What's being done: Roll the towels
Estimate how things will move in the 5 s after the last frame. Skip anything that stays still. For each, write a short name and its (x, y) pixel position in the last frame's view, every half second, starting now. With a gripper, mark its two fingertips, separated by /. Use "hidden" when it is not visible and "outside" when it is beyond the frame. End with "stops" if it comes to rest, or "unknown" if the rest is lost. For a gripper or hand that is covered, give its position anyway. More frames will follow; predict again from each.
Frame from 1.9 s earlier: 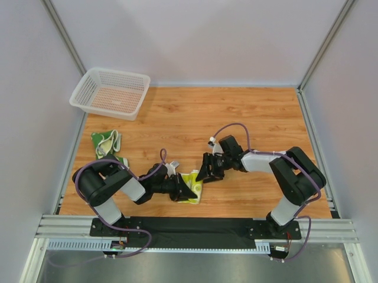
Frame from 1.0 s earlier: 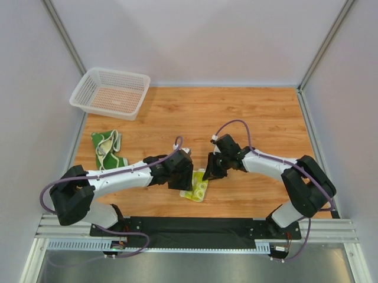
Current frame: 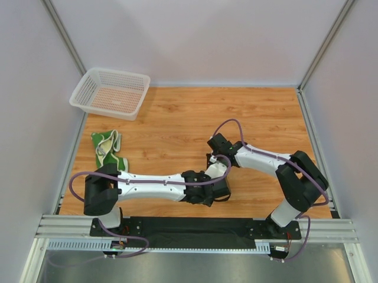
yellow patterned towel: hidden hidden (194, 185) (194, 184) (193, 183) (191, 185) (189, 187) (187, 188) (185, 188) (184, 187) (184, 185)
robot's left gripper: (200, 192)/(209, 197) (200, 195)/(209, 200) (192, 195)/(201, 199) (193, 195)/(196, 196) (192, 194)/(194, 194) (192, 196)/(194, 195) (191, 198)/(192, 196) (188, 199)/(189, 197) (186, 200)/(191, 194) (170, 197)/(181, 192) (175, 191)/(185, 187)
robot's right gripper: (206, 182)/(207, 182) (206, 182)/(207, 182) (204, 181)/(205, 182) (201, 176)/(211, 177) (207, 162)/(219, 165) (199, 176)/(207, 178) (194, 184)/(201, 185) (187, 186)/(192, 186) (185, 186)/(185, 186) (185, 182)/(186, 182) (186, 183)/(186, 183)

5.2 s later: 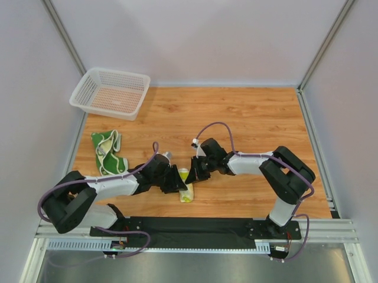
yellow patterned towel: (185, 185) (182, 182) (168, 159) (146, 107) (129, 86) (131, 90) (134, 95) (135, 100) stops
robot's left gripper: (180, 190)/(186, 188) (184, 188)/(184, 188) (168, 165)/(168, 165) (143, 101)/(143, 101) (124, 86)/(124, 86) (132, 95)/(132, 95) (135, 99)/(135, 99) (133, 106)/(135, 106) (128, 105)/(142, 105) (119, 84)/(135, 83) (98, 105)/(119, 101)
robot's right gripper: (187, 183)/(187, 183) (186, 182)/(189, 182) (201, 164)/(209, 165) (207, 168)/(215, 169) (207, 171)/(214, 171) (203, 172)/(209, 172) (200, 170)/(205, 171) (195, 173)/(201, 174) (194, 174)/(199, 174) (190, 174)/(196, 174) (186, 181)/(192, 180)

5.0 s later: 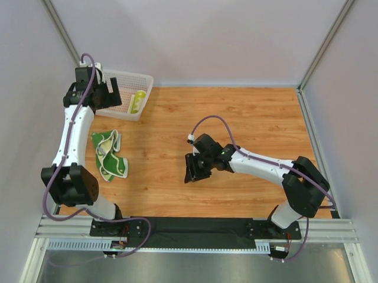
green patterned towel: (109, 154) (109, 154) (110, 155) (111, 155) (143, 155) (172, 165) (174, 165) (174, 165) (189, 135) (198, 117) (202, 108)
robot's left gripper: (98, 105)/(119, 101) (97, 156)/(116, 148) (105, 169)/(122, 162) (118, 167)/(118, 167) (157, 157)/(174, 157) (157, 173)/(176, 173) (148, 177)/(167, 177) (143, 177)/(163, 178) (140, 174)/(160, 173) (142, 171)/(162, 170) (146, 171)/(165, 170)
robot's right gripper: (186, 181)/(192, 180) (188, 186)/(194, 184) (193, 189)/(200, 188) (196, 188)/(204, 186) (221, 164)/(232, 165) (210, 178)/(221, 179) (194, 175)/(204, 176) (194, 176)/(195, 176) (203, 113)/(203, 113) (242, 148)/(242, 148) (213, 112)/(213, 112)

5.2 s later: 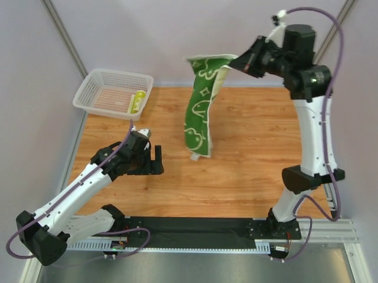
green patterned towel: (204, 104) (203, 144) (203, 156) (203, 156) (203, 154) (202, 156) (201, 158) (200, 161) stops
robot's left gripper: (144, 171)/(163, 170) (142, 168)/(162, 168) (145, 177)/(163, 175) (146, 177)/(162, 174) (149, 173)/(155, 172) (154, 175)/(155, 175) (144, 189)/(159, 183) (140, 191)/(155, 186) (139, 188)/(151, 183) (143, 185)/(148, 183) (146, 184)/(146, 184)
robot's right gripper: (232, 64)/(232, 64) (248, 158)/(248, 158) (249, 166)/(249, 166) (250, 165)/(250, 165) (250, 166)/(250, 166) (249, 167)/(249, 167) (246, 174)/(255, 182) (248, 173)/(257, 180) (247, 173)/(255, 180) stops

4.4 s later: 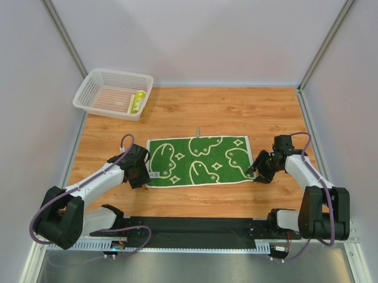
robot's left gripper: (142, 186)/(149, 183) (146, 184)/(146, 184) (144, 186)/(144, 186) (144, 186)/(144, 186) (143, 186)/(143, 186) (143, 181)/(143, 181) (143, 177)/(143, 177) (142, 166)/(142, 166) (143, 154)/(143, 154) (144, 151)/(144, 151) (144, 150)/(144, 150)
robot's right gripper: (246, 173)/(253, 180) (246, 174)/(253, 180) (250, 175)/(257, 181) (253, 180)/(257, 184) (252, 180)/(252, 180) (253, 180)/(253, 180) (255, 182)/(255, 182) (255, 175)/(255, 175) (254, 157)/(254, 157) (251, 148)/(251, 148) (249, 147)/(249, 147)

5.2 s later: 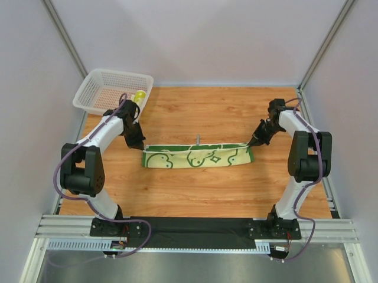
robot's left gripper: (143, 149)/(143, 149) (144, 148)/(144, 148) (135, 137)/(146, 132) (146, 140)/(159, 136) (146, 151)/(157, 146) (140, 150)/(152, 146) (136, 156)/(149, 151) (139, 157)/(151, 153) (141, 160)/(152, 156) (140, 171)/(152, 167) (132, 154)/(147, 150)
robot's right gripper: (249, 146)/(249, 146) (245, 143)/(251, 147) (246, 138)/(258, 147) (222, 143)/(224, 145) (232, 152)/(233, 153) (236, 151)/(240, 154) (214, 151)/(215, 152) (226, 164)/(226, 164) (233, 165)/(233, 165) (249, 168)/(249, 168) (259, 162)/(263, 164)

